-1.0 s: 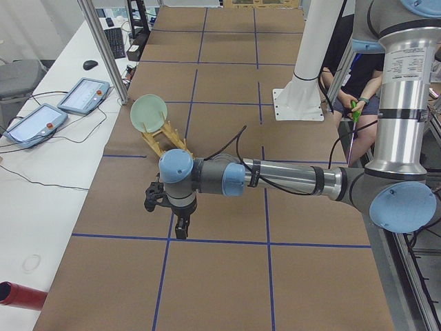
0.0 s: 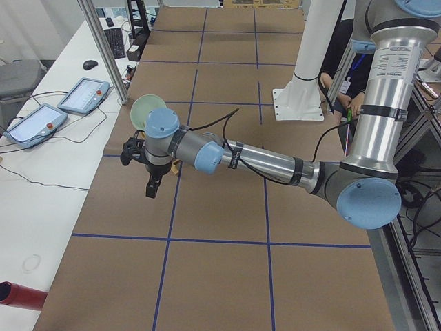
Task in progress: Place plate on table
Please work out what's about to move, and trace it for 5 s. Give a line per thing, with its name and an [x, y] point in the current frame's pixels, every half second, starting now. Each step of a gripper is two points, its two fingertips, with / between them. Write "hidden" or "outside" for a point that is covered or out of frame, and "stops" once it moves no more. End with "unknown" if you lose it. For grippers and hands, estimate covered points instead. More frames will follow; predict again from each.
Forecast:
pale green plate: [149, 114] [149, 114] [149, 114] [149, 114] [149, 114] [148, 114] [143, 114] [139, 109] [146, 97] [174, 96] [198, 101]
green-handled reacher stick: [348, 150] [348, 150] [348, 149] [349, 148] [346, 147] [343, 146] [346, 149] [347, 149] [359, 145] [384, 113] [398, 102]
black robot gripper: [150, 198]/[152, 194] [151, 171]/[153, 168] [151, 144]/[154, 141] [152, 117]/[155, 114] [152, 112]/[155, 110] [153, 108]/[155, 105] [150, 107]/[151, 105] [145, 102]/[147, 101] [151, 87]/[152, 85] [177, 81]/[178, 80] [200, 86]/[201, 85]

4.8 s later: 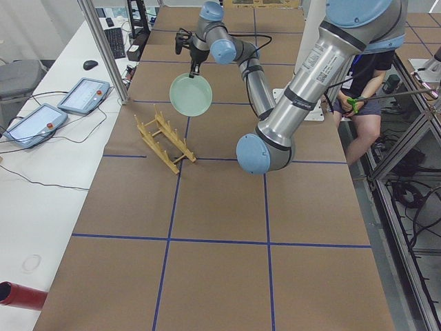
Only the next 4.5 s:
pale green plate: [191, 94] [208, 110] [226, 125] [229, 132] stops
green-handled reacher stick: [400, 94] [396, 112] [393, 129] [367, 152] [354, 156] [355, 151] [371, 143] [387, 135] [372, 144] [353, 155]
black robot gripper: [192, 78]/[193, 77] [211, 96]/[212, 96] [231, 115]/[232, 116] [230, 114]/[232, 114] [211, 104]/[213, 105] [193, 119]/[195, 119] [187, 183]/[189, 182] [182, 247]/[183, 244] [186, 259]/[187, 256] [191, 264]/[192, 260]

